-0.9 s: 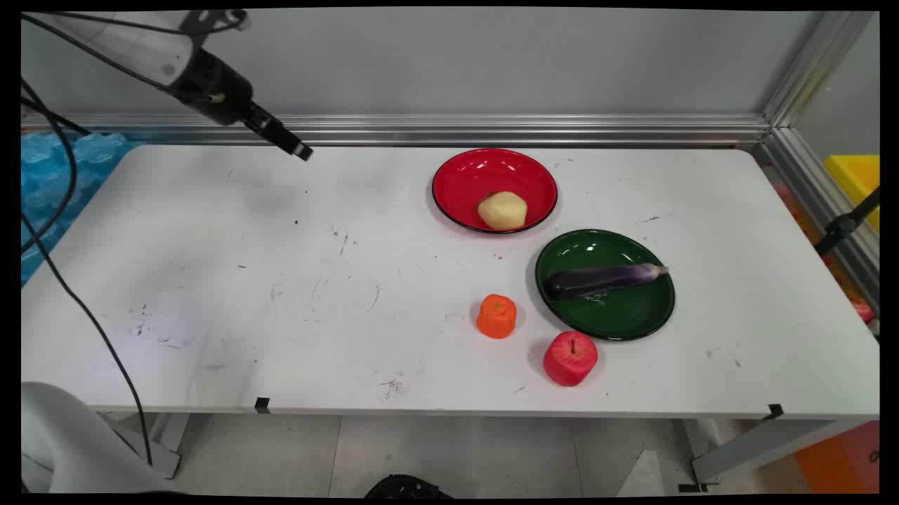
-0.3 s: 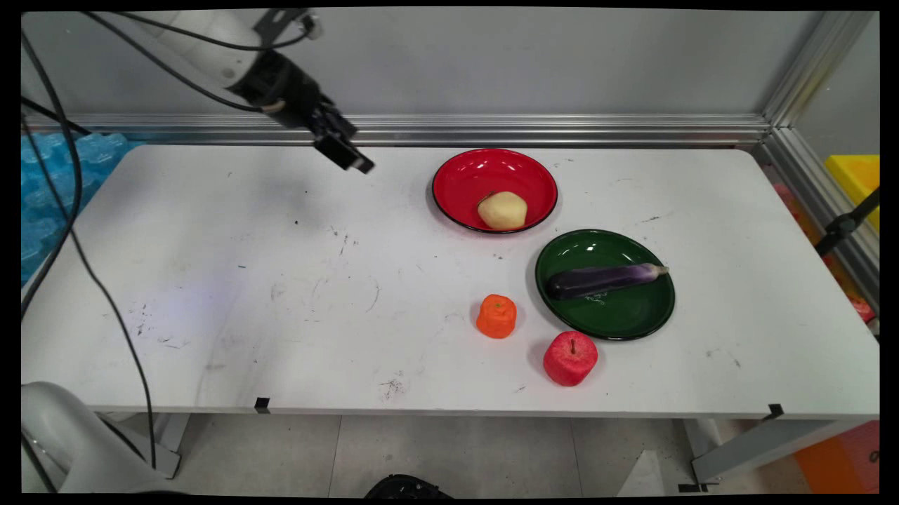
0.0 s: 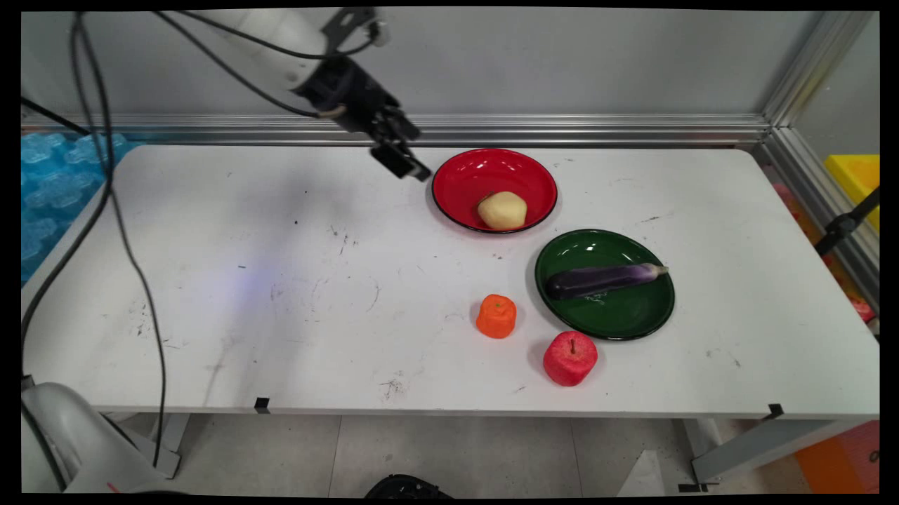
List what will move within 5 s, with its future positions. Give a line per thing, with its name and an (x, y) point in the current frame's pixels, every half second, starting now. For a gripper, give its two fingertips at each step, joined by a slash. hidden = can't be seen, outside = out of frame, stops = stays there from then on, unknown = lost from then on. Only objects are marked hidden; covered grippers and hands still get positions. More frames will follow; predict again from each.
purple eggplant: (603, 279) (603, 279) (603, 279) (603, 279) (604, 280) (605, 277) (600, 260) (581, 242) (504, 230) (440, 242) (442, 254)
robot gripper: (423, 177)/(400, 173) (491, 199)/(471, 195) (537, 229)/(521, 227) (572, 264)/(561, 263) (590, 284)/(589, 286) (591, 287)/(600, 289) (584, 270)/(592, 268) (564, 254)/(570, 248) (489, 241)/(493, 234) (424, 253)/(430, 245) (429, 264)/(433, 255)

